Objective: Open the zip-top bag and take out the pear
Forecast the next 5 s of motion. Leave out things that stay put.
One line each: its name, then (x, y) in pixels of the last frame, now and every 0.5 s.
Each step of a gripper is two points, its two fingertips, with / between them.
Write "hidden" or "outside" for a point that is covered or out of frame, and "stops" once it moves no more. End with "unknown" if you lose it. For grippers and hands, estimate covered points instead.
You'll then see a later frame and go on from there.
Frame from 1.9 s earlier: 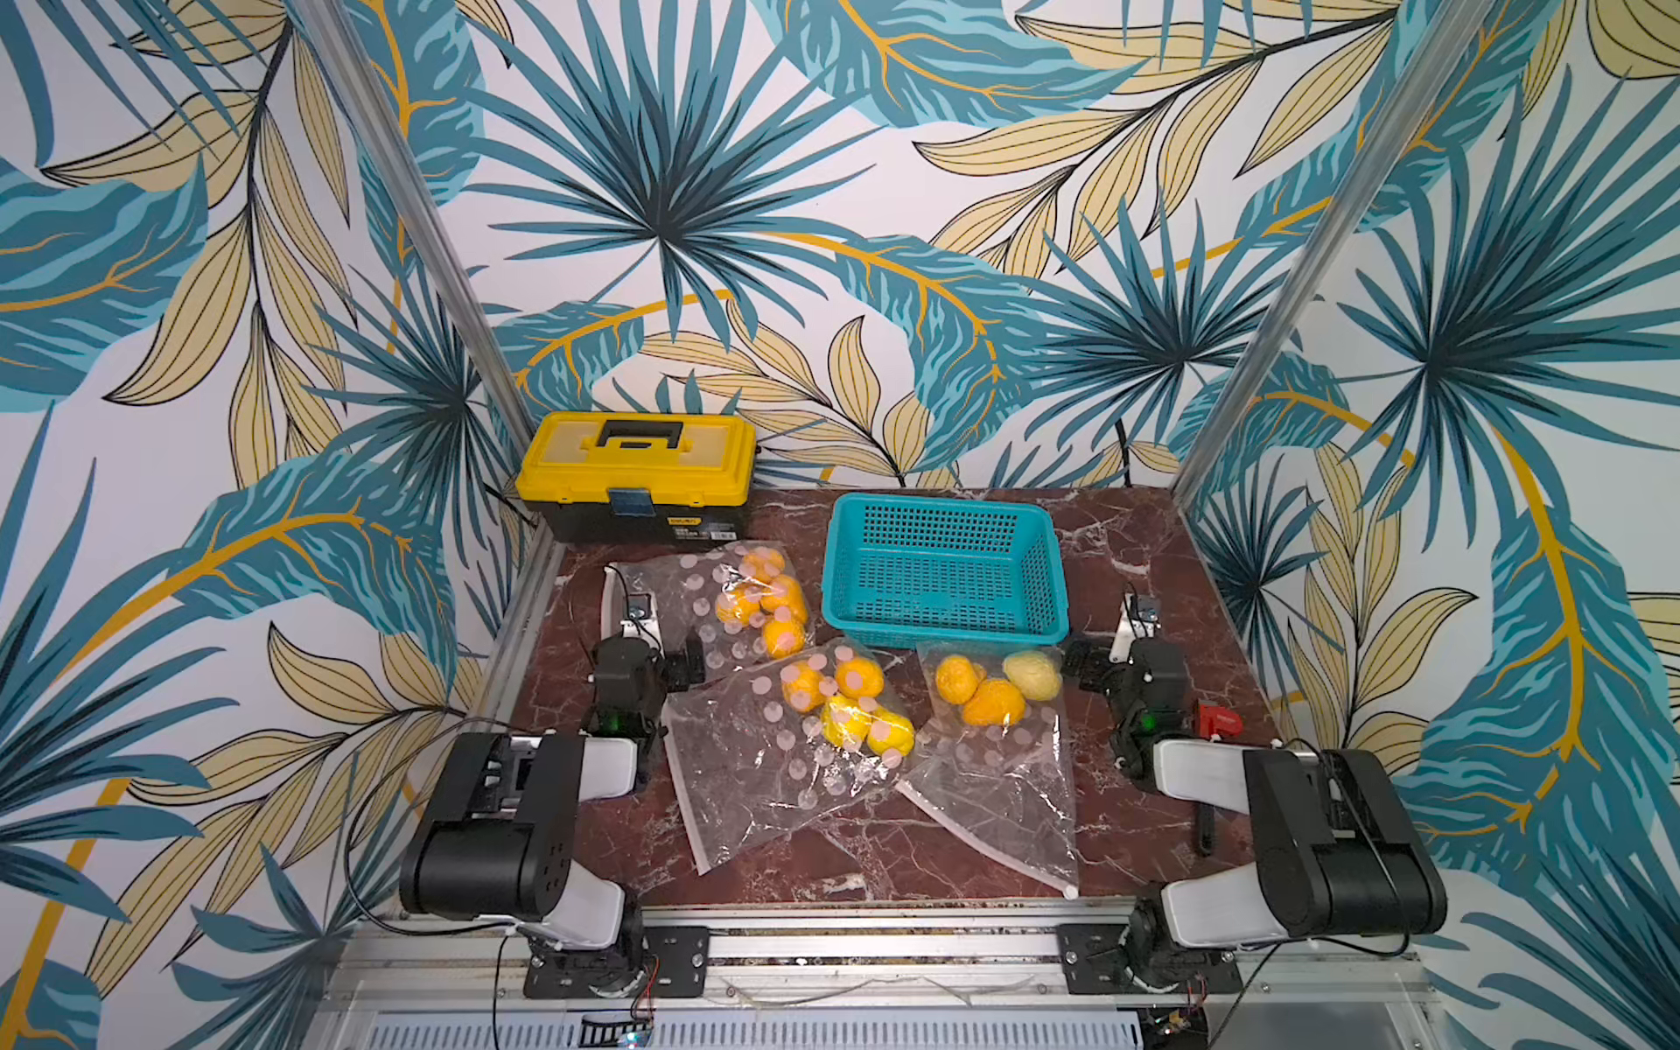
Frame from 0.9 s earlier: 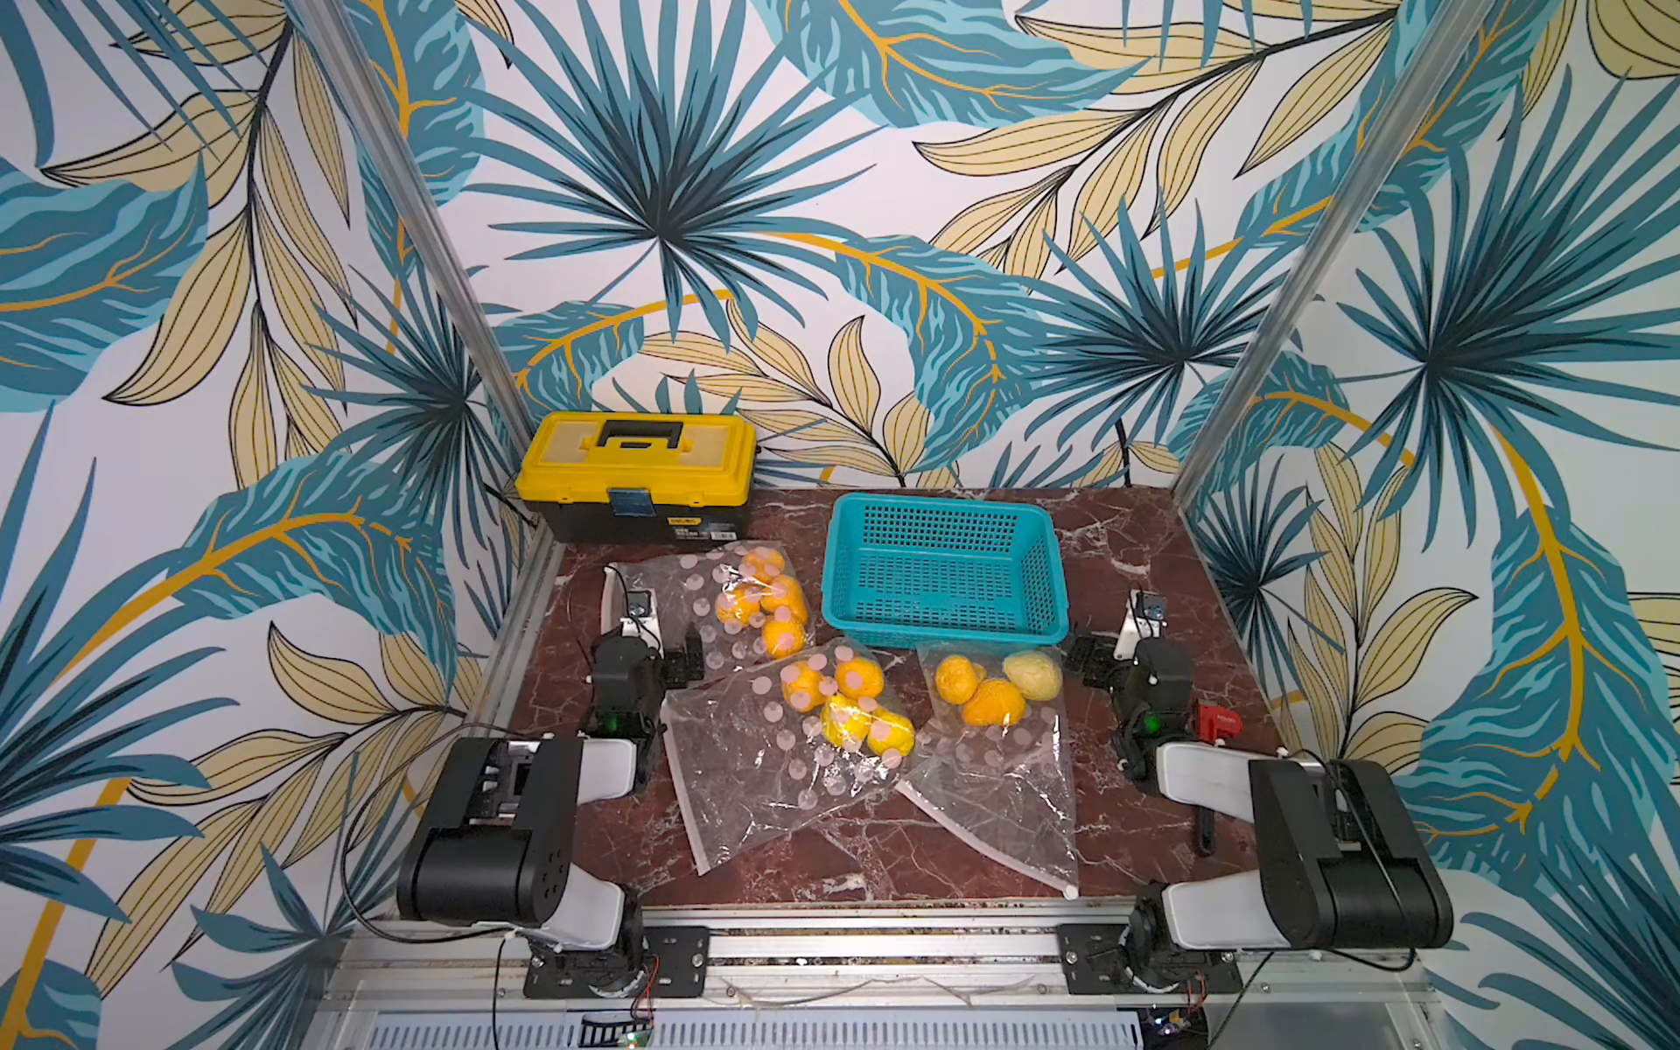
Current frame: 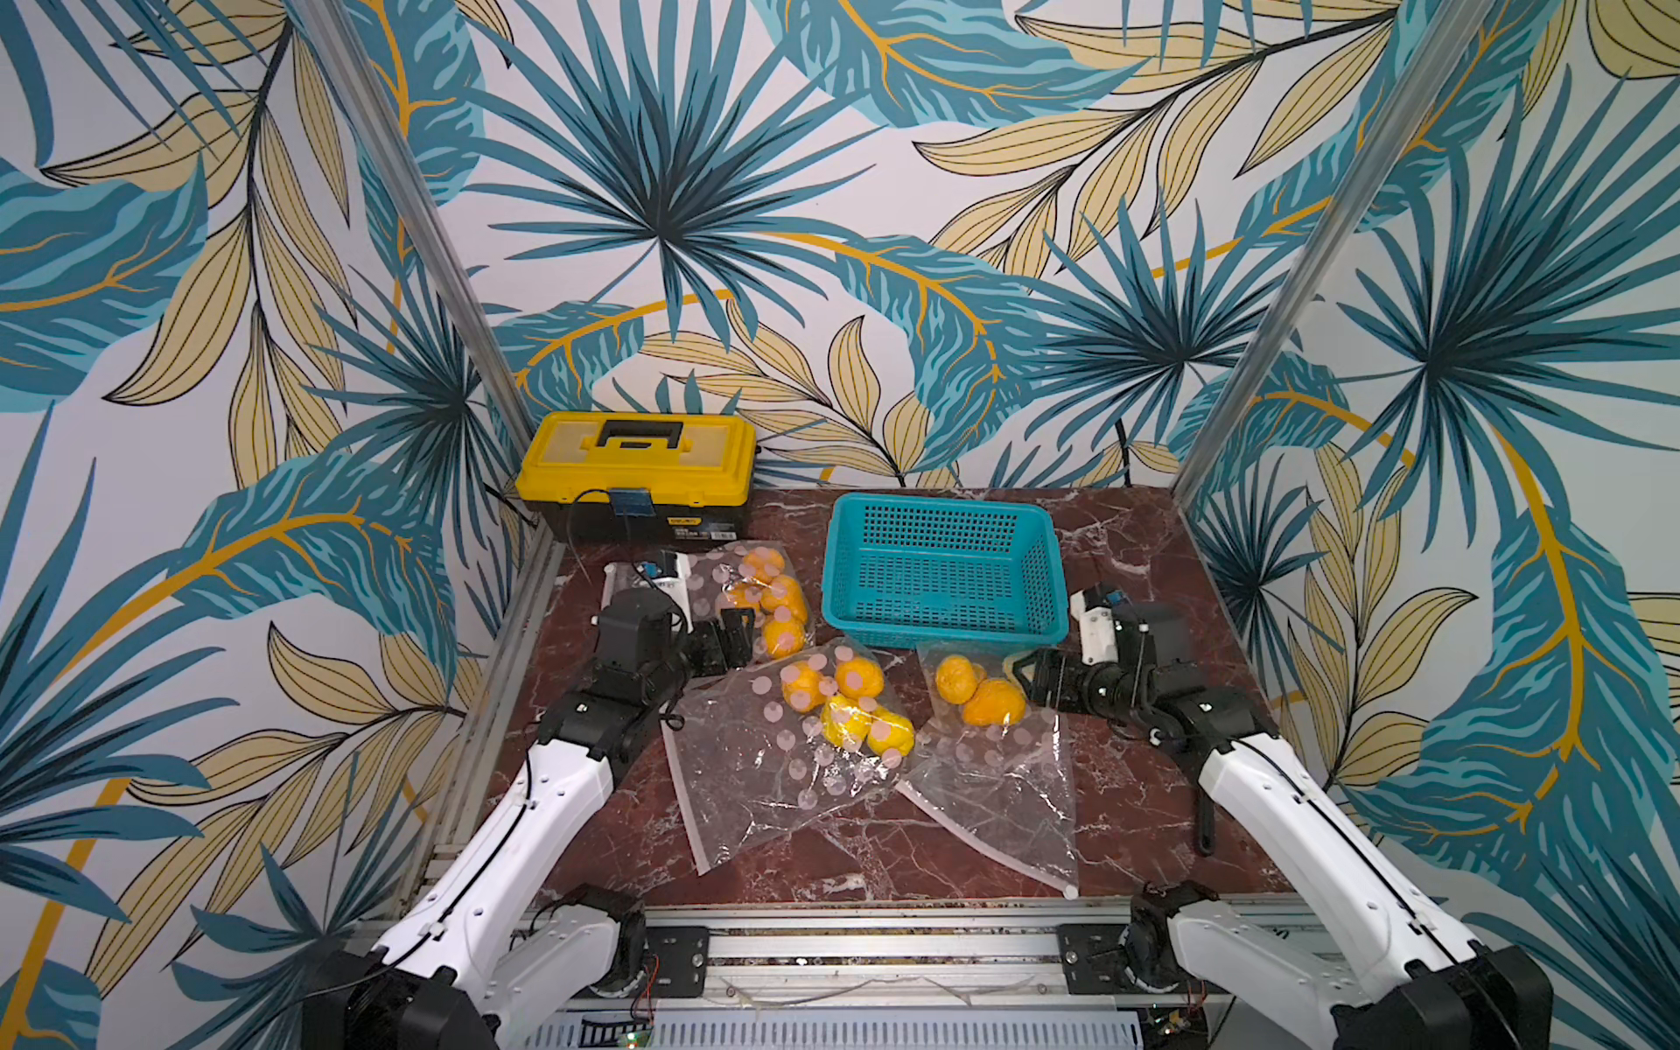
zip-top bag with pear and oranges: (995, 753) (995, 753) (995, 753) (1001, 750) (1004, 753) (1005, 756) (1005, 756) (1005, 756) (1005, 756) (1005, 756) (1032, 715)
teal plastic basket: (945, 570) (945, 570) (945, 570) (945, 570) (945, 570) (945, 570) (943, 549) (942, 535) stops
robot's left gripper: (697, 623)/(753, 614) (749, 667)/(801, 658) (752, 672)/(804, 662) (755, 669)/(806, 658) (757, 660)/(809, 654) (792, 647)/(840, 649) (797, 667)/(846, 668) (769, 683)/(821, 678) (764, 684)/(814, 675) (780, 690)/(827, 680) (835, 732)/(879, 729)
robot's right gripper: (1016, 668)/(1064, 673) (950, 796)/(1001, 764) (942, 802)/(989, 770) (988, 730)/(992, 729) (993, 613)/(995, 613) (958, 675)/(977, 669) (931, 620)/(951, 617) (940, 633)/(968, 626) (924, 805)/(972, 768) (931, 799)/(959, 779) (1000, 704)/(1001, 704)

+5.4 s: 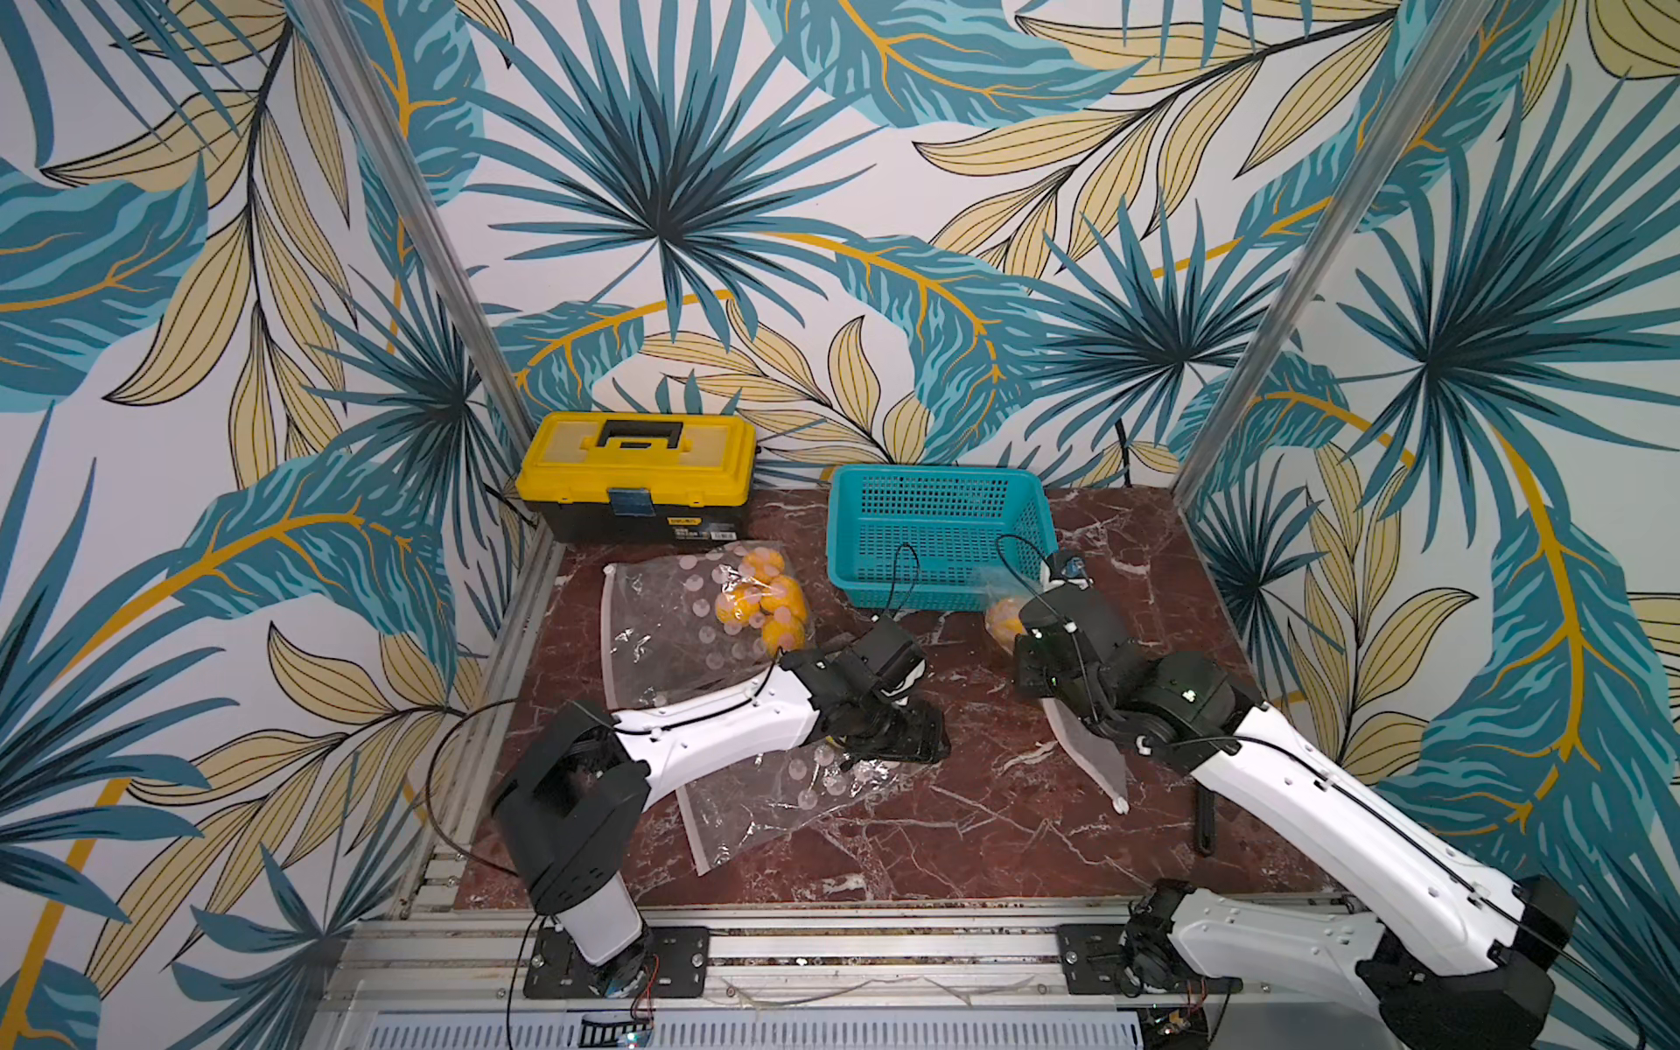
zip-top bag with pear and oranges: (1058, 675) (1033, 668) (1008, 661) (966, 668) (931, 690) (921, 702) stops
zip-top bag with orange and yellow fruit: (785, 748) (747, 728) (708, 709) (695, 709) stops
zip-top bag with oranges: (706, 614) (690, 602) (673, 590) stops
robot's left gripper: (902, 748)/(946, 749) (875, 738)/(916, 735) (767, 713)/(807, 700) (771, 632)/(814, 629) (880, 614)/(900, 665) (921, 662)/(921, 665) (920, 667)/(920, 667) (913, 678)/(913, 678) (905, 691)/(905, 691) (926, 623)/(934, 661) (932, 642)/(932, 642)
robot's right gripper: (1037, 637)/(1038, 637) (1068, 595)/(1068, 595) (1006, 611)/(1007, 611) (971, 624)/(971, 623) (947, 644)/(947, 644) (935, 650)/(936, 646) (977, 675)/(1007, 622) (1001, 633)/(1018, 608) (995, 619)/(995, 619) (977, 631)/(977, 631) (965, 639)/(989, 592)

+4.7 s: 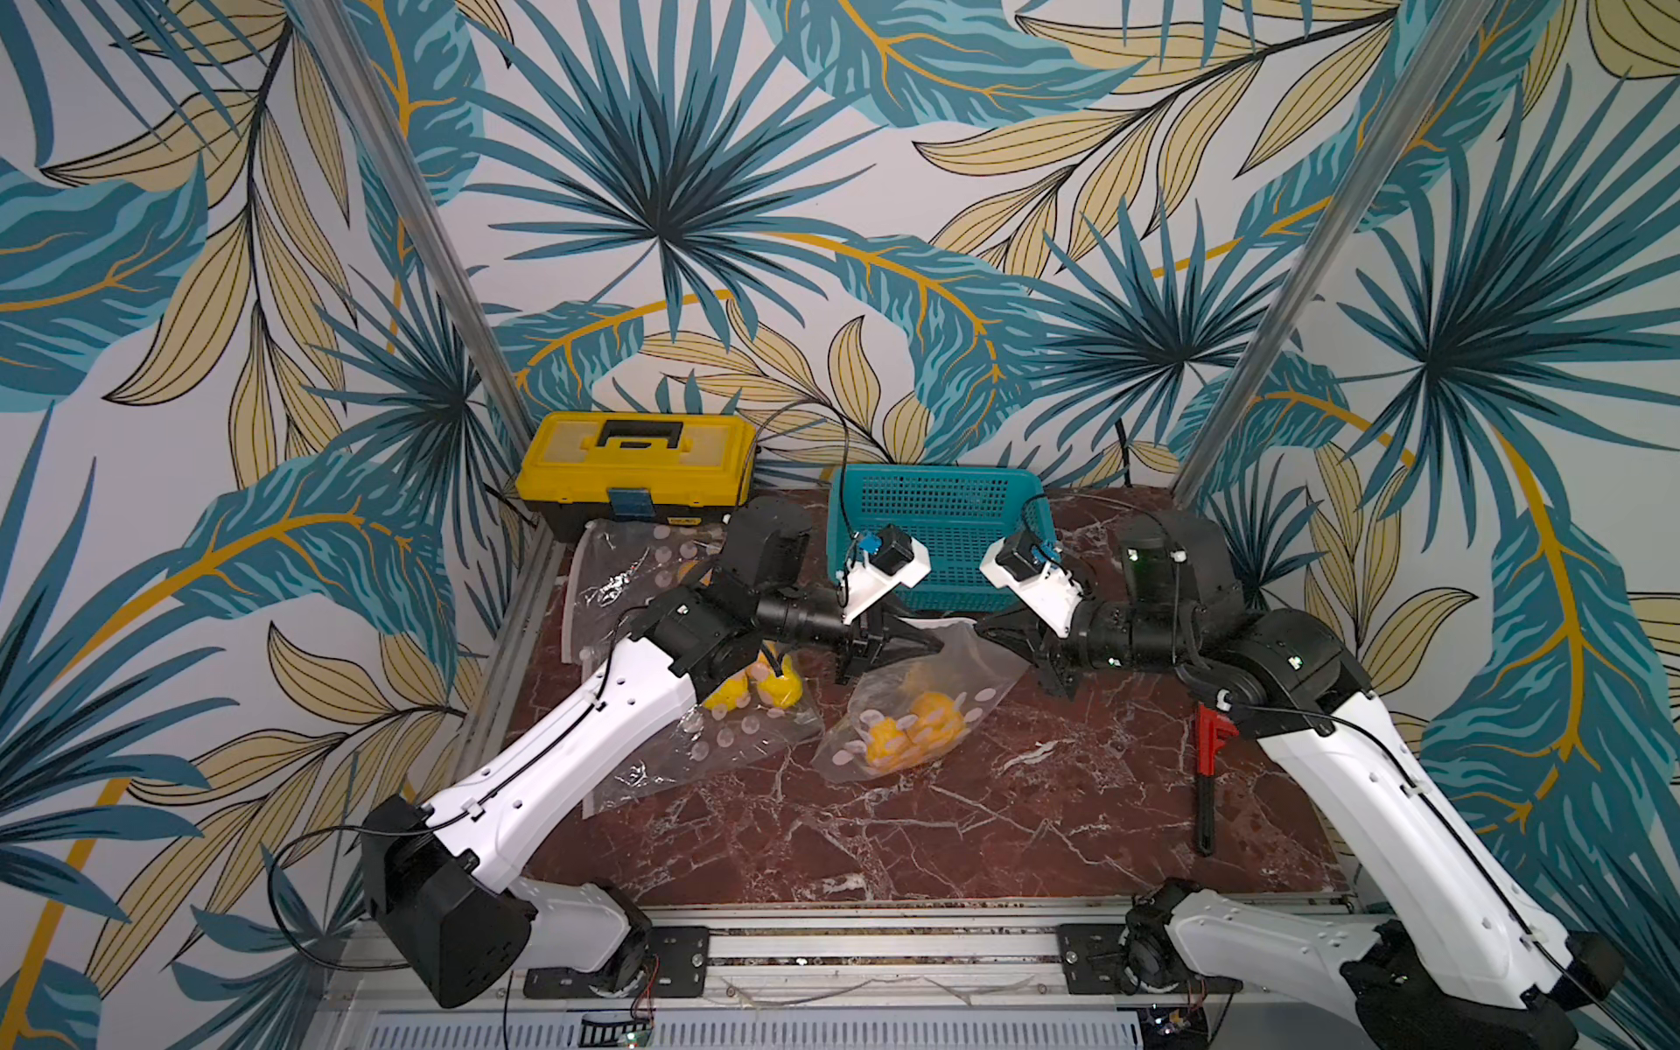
zip-top bag with pear and oranges: (921, 698) (915, 703) (905, 703) (896, 703) (889, 703) (887, 701) (917, 682) (917, 677) (907, 688) stops
robot's left gripper: (937, 638)/(939, 646) (915, 650)/(915, 650) (874, 658)/(874, 658) (858, 649)/(858, 649) (843, 646)/(843, 646) (838, 646)/(838, 646) (831, 630)/(837, 648) (855, 562)/(872, 613) (933, 604)/(938, 647) (936, 633)/(937, 648) (935, 600)/(939, 647)
robot's right gripper: (976, 629)/(977, 628) (981, 634)/(1012, 584) (1012, 639)/(1032, 597) (1009, 647)/(1018, 603) (1004, 655)/(1010, 615) (998, 646)/(1000, 622) (1006, 607)/(1007, 603) (993, 605)/(994, 601) (971, 614)/(971, 610) (963, 619)/(964, 615) (957, 630)/(958, 626)

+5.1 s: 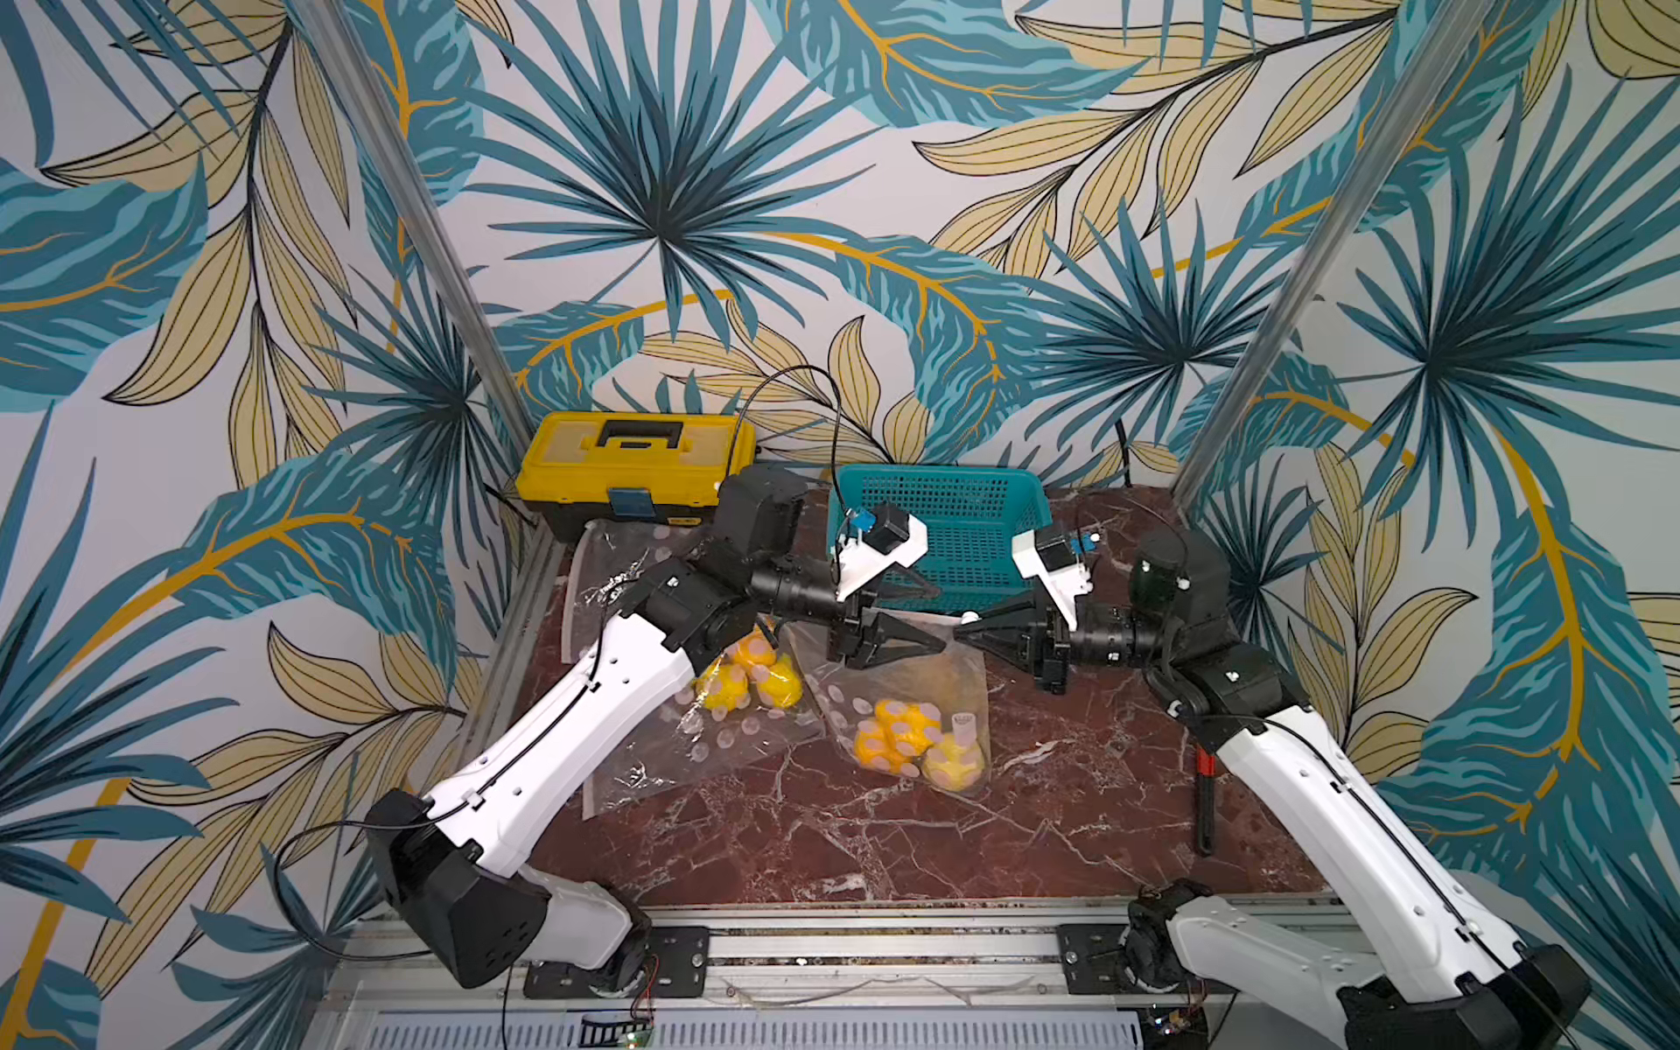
robot's left gripper: (940, 597)/(942, 646) (944, 634)/(944, 634) (940, 640)/(940, 640) (949, 621)/(950, 646) (961, 615)/(961, 630) (969, 612)/(969, 633) (968, 604)/(971, 634) (966, 619)/(967, 634) (960, 612)/(963, 636) (962, 622)/(962, 629) (947, 624)/(947, 629)

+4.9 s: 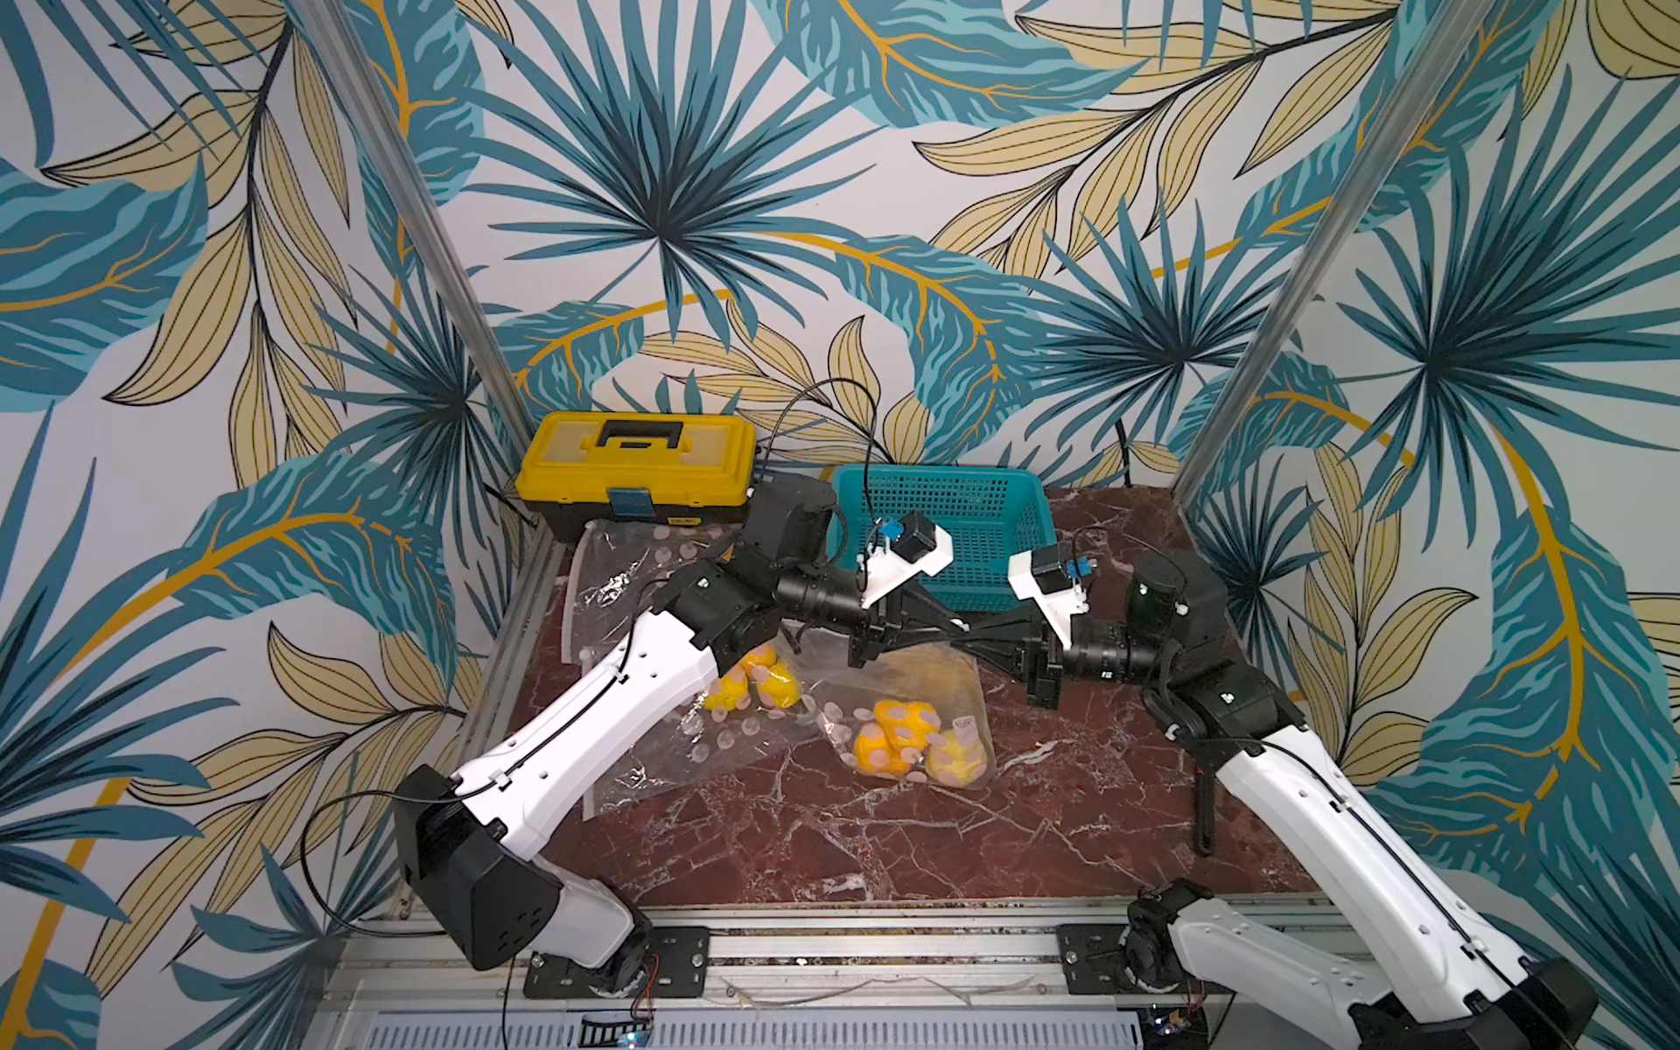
zip-top bag with pear and oranges: (895, 701) (918, 699) (934, 693) (929, 696) (927, 706) (916, 688) (882, 655) (836, 640) (790, 625) (790, 651) (799, 676)
zip-top bag with orange and yellow fruit: (696, 714) (696, 714) (696, 714) (696, 714) (696, 714) (696, 714) (693, 715) (686, 717) (680, 719) (646, 724) (618, 727)
robot's left gripper: (956, 625)/(956, 630) (881, 624)/(882, 628) (800, 638)/(802, 642) (827, 647)/(832, 662) (854, 610)/(865, 655) (877, 641)/(877, 641) (833, 573)/(833, 573) (761, 561)/(761, 561) (767, 580)/(767, 580) (781, 591)/(781, 591) (880, 636)/(880, 636)
robot's right gripper: (953, 639)/(953, 638) (984, 628)/(985, 628) (1024, 623)/(1024, 623) (975, 640)/(975, 639) (963, 650)/(964, 650) (970, 644)/(971, 643) (993, 604)/(1016, 586) (919, 633)/(940, 631) (835, 658)/(856, 656) (762, 654)/(781, 651) (924, 614)/(953, 622)

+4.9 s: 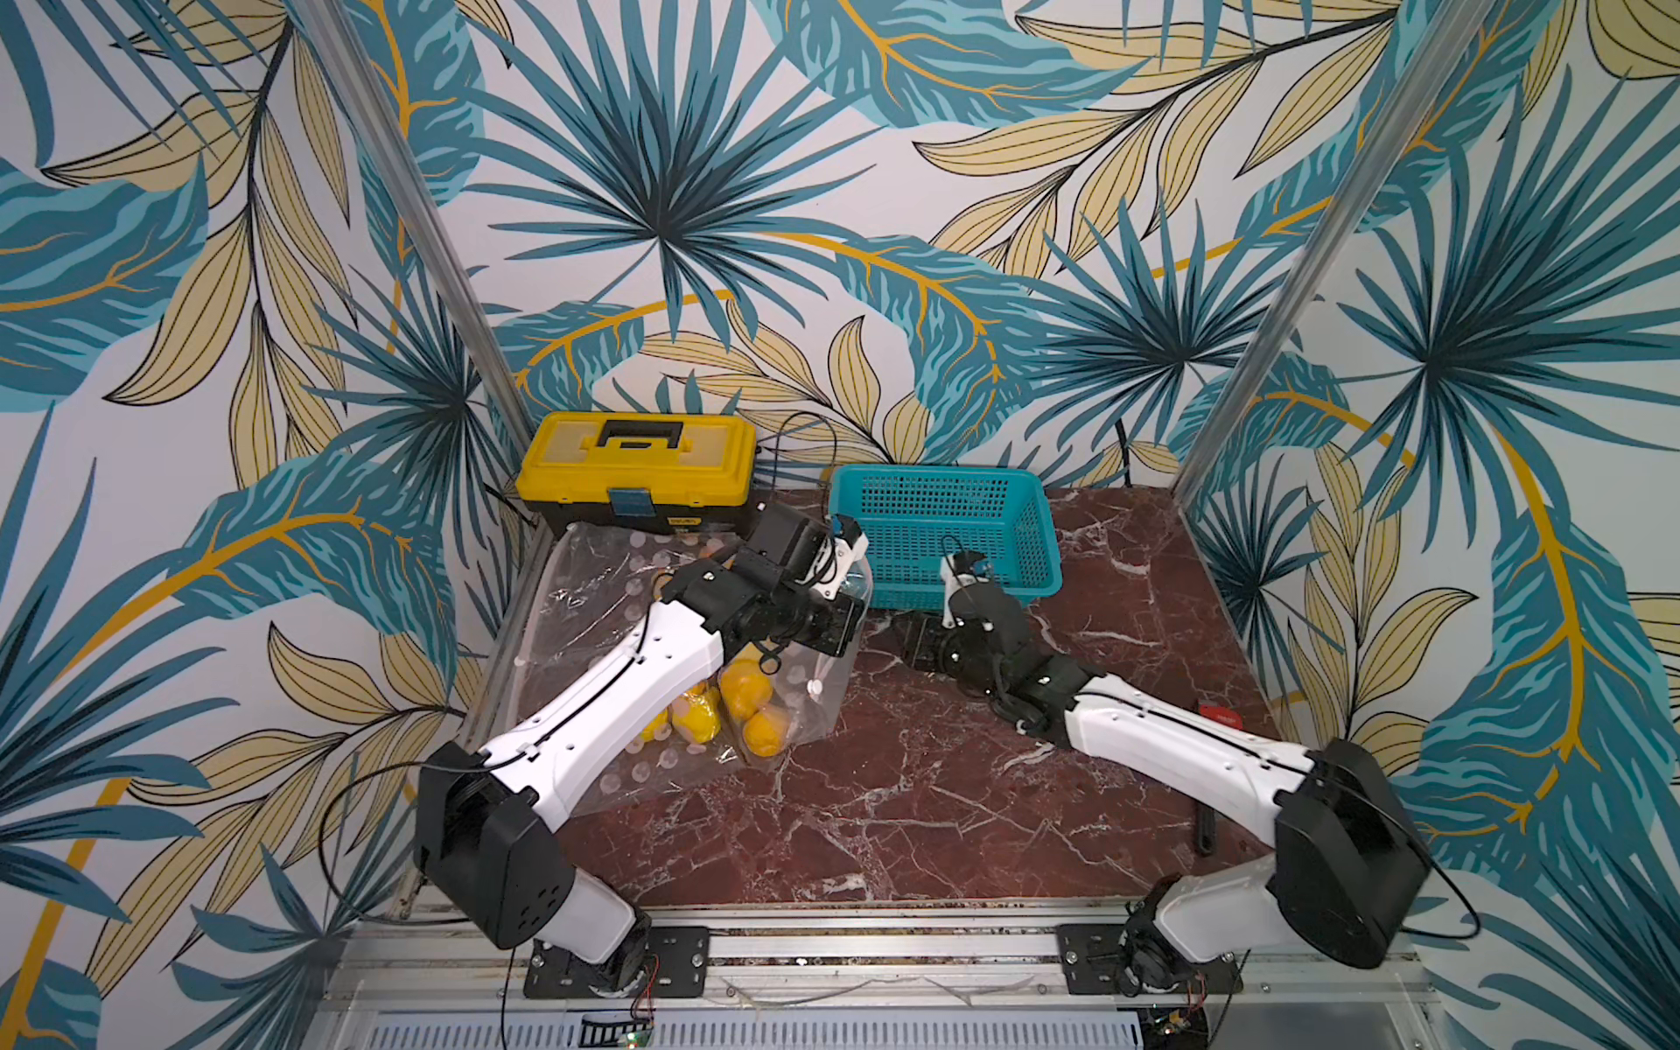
zip-top bag with pear and oranges: (790, 672) (835, 691) (862, 696) (878, 693) (890, 690) (898, 682) (894, 686) (877, 703) (866, 717) stops
robot's left gripper: (859, 628)/(859, 628) (929, 669)/(929, 669) (931, 661)/(931, 661) (924, 646)/(924, 646) (930, 648)/(930, 648) (948, 653)/(948, 653) (959, 651)/(975, 657) (830, 631)/(856, 632) (808, 676)/(818, 675) (799, 680)/(809, 679) (790, 693)/(812, 688)
robot's right gripper: (894, 622)/(919, 625) (950, 635)/(987, 652) (970, 671)/(980, 676) (1010, 706)/(1010, 707) (1001, 665)/(1011, 673) (934, 643)/(939, 650) (916, 672)/(922, 681) (919, 692)/(932, 706) (917, 703)/(931, 716) stops

